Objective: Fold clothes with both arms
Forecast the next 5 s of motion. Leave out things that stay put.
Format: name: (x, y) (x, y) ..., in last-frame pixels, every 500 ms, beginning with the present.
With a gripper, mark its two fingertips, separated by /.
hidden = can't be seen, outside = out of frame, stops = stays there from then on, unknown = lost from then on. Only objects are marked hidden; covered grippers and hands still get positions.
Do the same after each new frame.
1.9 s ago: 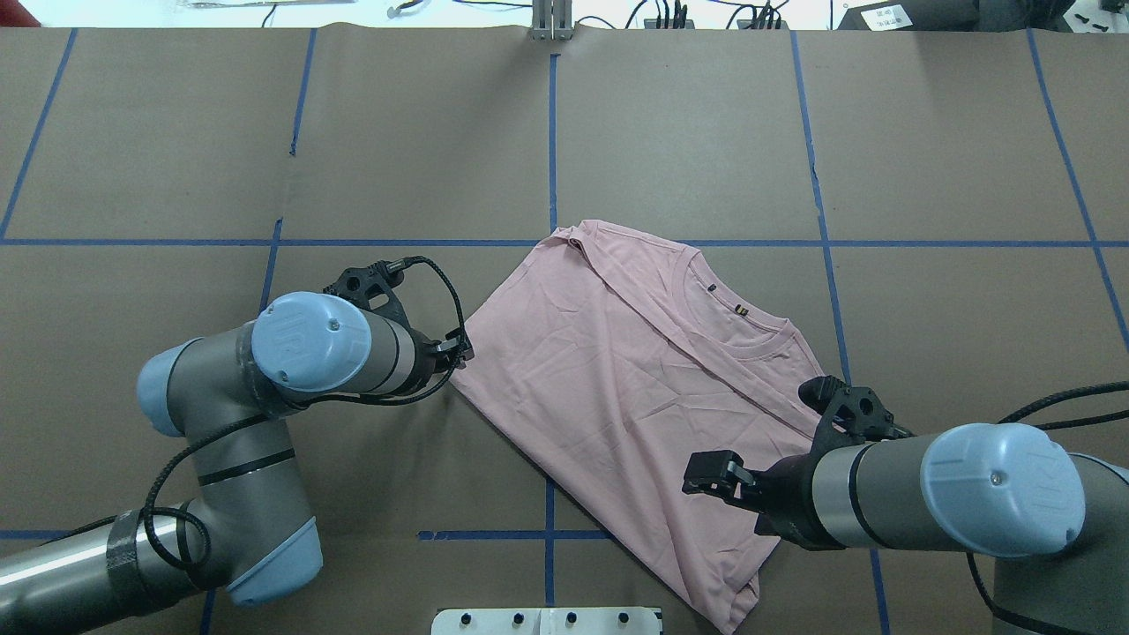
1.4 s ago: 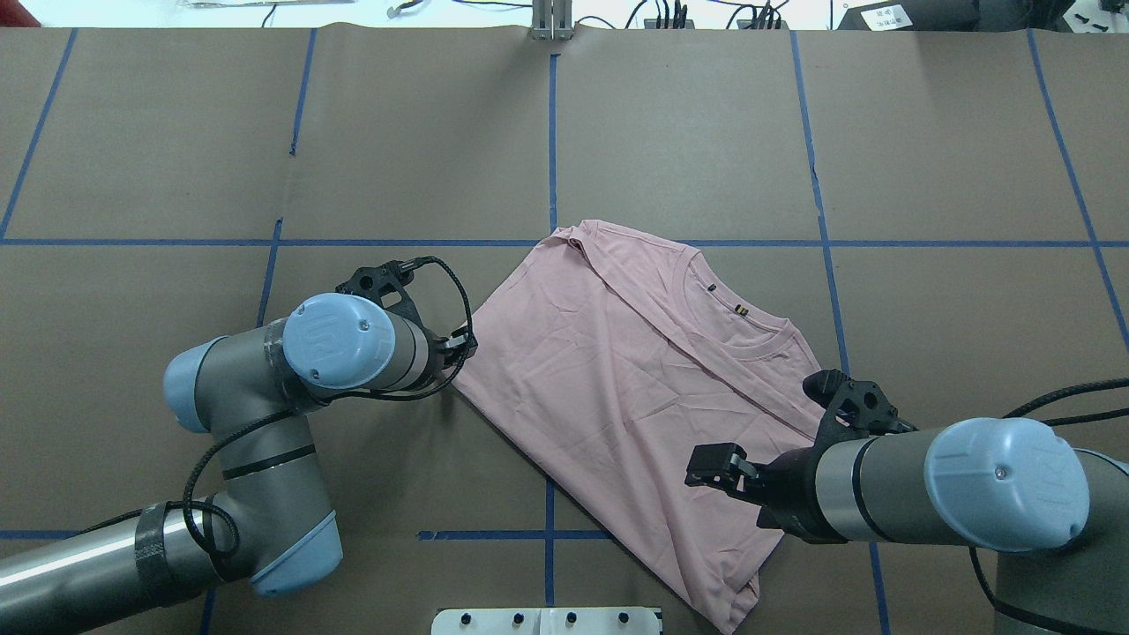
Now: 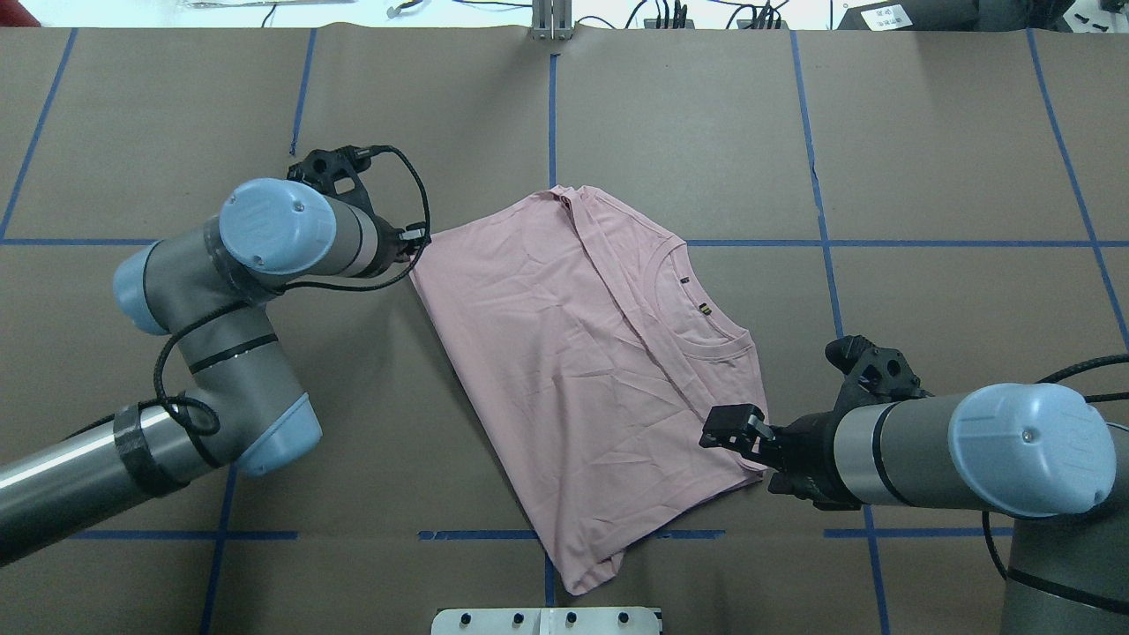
pink T-shirt: (587, 360) (562, 331) (536, 302) stops
robot's left gripper: (406, 249)/(406, 249) (425, 137)/(425, 137) (425, 118)/(446, 109) (412, 141)/(437, 131) (411, 143)/(436, 133) (411, 144)/(436, 134) (409, 145)/(434, 136) (407, 146)/(431, 137) (408, 146)/(433, 136) (407, 147)/(432, 138) (400, 153)/(425, 143)
robot's right gripper: (706, 439)/(769, 480) (718, 418)/(779, 460) (667, 414)/(725, 453) (606, 430)/(658, 469) (599, 426)/(641, 458) (606, 425)/(645, 453) (610, 427)/(642, 451) stops

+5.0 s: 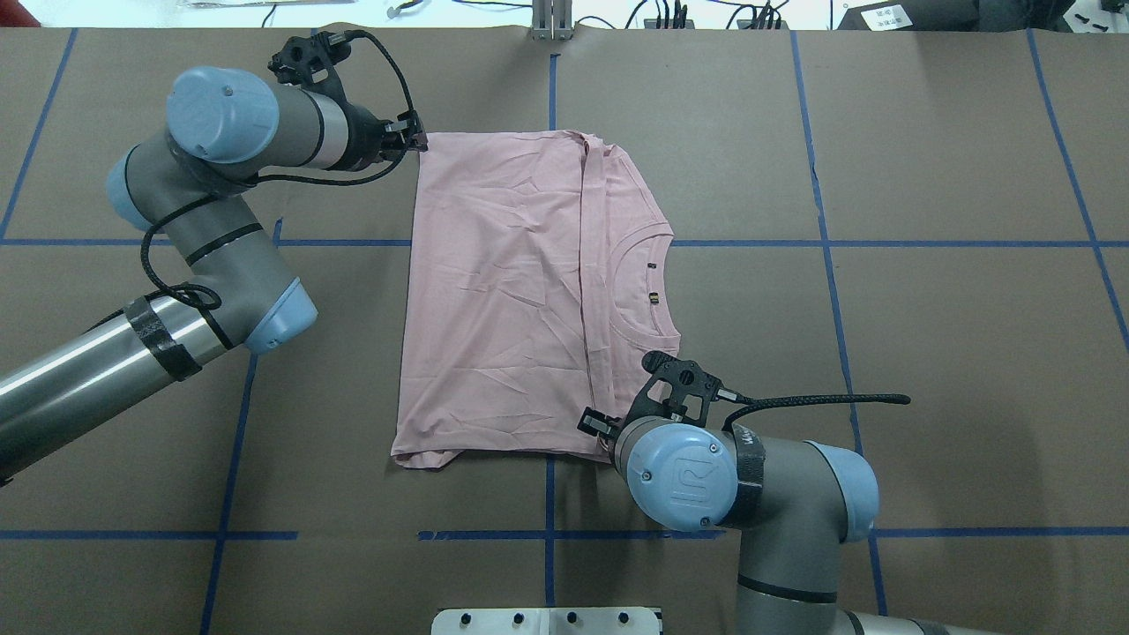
robot's left gripper: (400, 153)/(425, 143) (399, 153)/(424, 144) (398, 154)/(423, 144) (391, 157)/(416, 148) (392, 157)/(417, 147) (393, 158)/(418, 148) (396, 193)/(421, 180) (387, 292)/(415, 274) (377, 372)/(410, 350) (376, 386)/(411, 365) (378, 437)/(416, 415)
robot's right gripper: (607, 426)/(645, 444) (608, 435)/(643, 449) (622, 441)/(627, 443) (618, 432)/(618, 432) (620, 438)/(620, 438) (620, 447)/(620, 447) stops

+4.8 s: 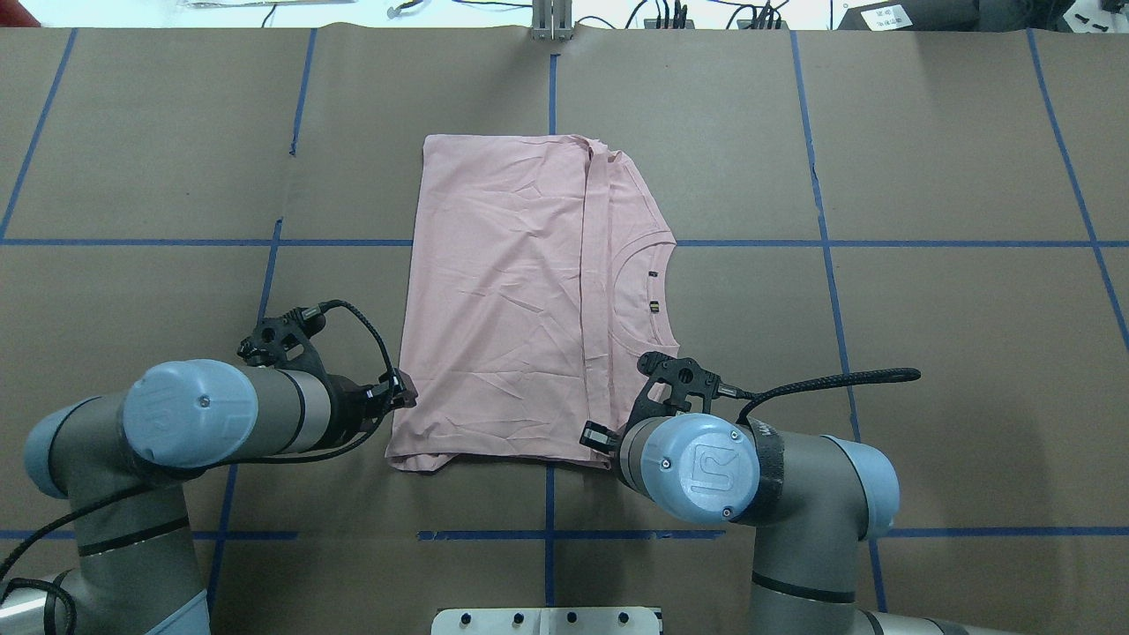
pink T-shirt: (531, 302) (531, 302) (531, 302) (531, 302) (535, 307) (538, 307) (538, 302) (538, 297) (527, 275) (521, 254) (520, 252)
robot's left gripper: (376, 419)/(413, 397) (378, 449)/(417, 428) (387, 453)/(410, 441) (398, 457)/(399, 456) (412, 454)/(413, 454) (424, 453)/(425, 452) (424, 408)/(425, 407) (402, 330)/(403, 329) (400, 209)/(401, 208) (386, 160)/(389, 159) (332, 125)/(385, 114)
robot's right gripper: (621, 449)/(621, 449) (620, 448)/(620, 448) (619, 446)/(619, 446) (619, 444)/(619, 444) (622, 441)/(622, 441) (670, 448)/(670, 448) (653, 381)/(653, 381) (627, 266)/(627, 266) (613, 184)/(613, 184) (611, 154)/(613, 155) (632, 116)/(678, 141)

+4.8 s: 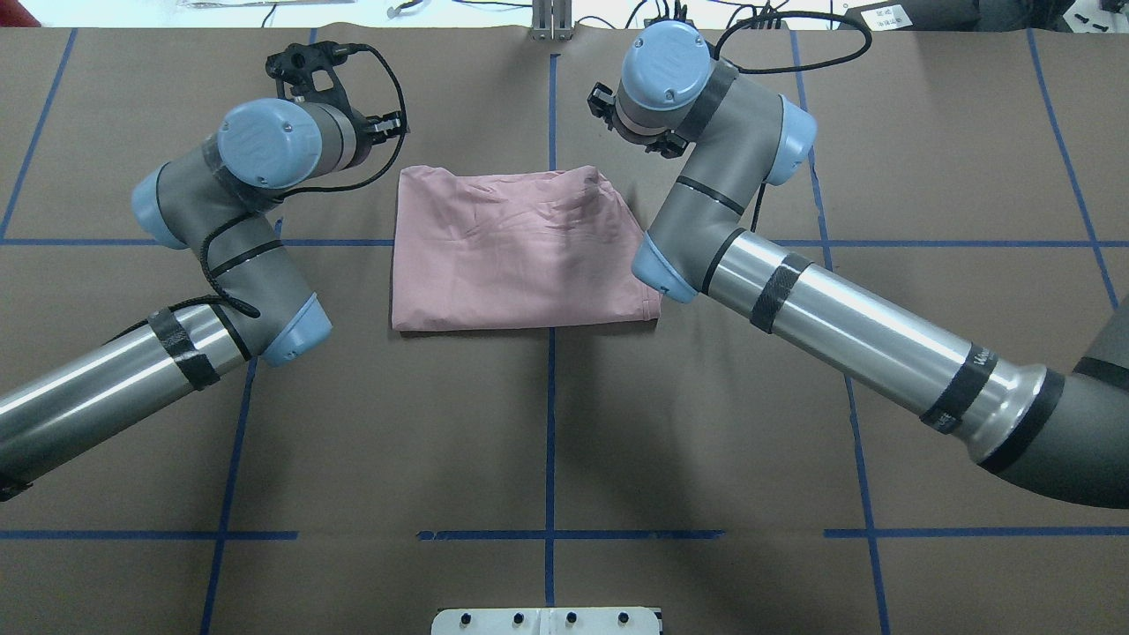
robot's left gripper: (356, 138)/(393, 129) (243, 98)/(305, 96) (9, 75)/(71, 94) outside outside outside outside outside outside outside outside
robot's right gripper: (617, 127)/(651, 146) (712, 107)/(769, 129) (927, 110)/(988, 116) (1084, 169)/outside outside outside outside outside outside stops

